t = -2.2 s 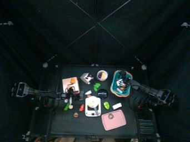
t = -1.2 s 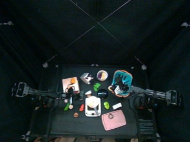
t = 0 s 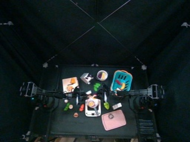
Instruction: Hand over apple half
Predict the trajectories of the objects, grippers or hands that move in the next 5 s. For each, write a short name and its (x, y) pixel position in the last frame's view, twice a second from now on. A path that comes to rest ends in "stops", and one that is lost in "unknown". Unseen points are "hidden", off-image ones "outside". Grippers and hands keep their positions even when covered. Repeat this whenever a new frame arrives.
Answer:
robot's left gripper: (87, 97) (89, 101) (87, 102) (88, 101) (89, 99) (88, 99) (89, 99) (89, 98) stops

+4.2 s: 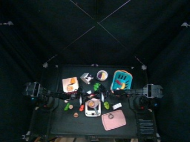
red apple half: (92, 96) (92, 96) (91, 96) (92, 97) (94, 99) (94, 102) (94, 104) stops
robot's left gripper: (90, 97) (90, 97) (89, 97) (89, 97) (86, 100) (86, 102) (89, 102) (90, 102) stops
robot's right gripper: (94, 97) (94, 97) (94, 97) (94, 97) (95, 100) (96, 103) stops

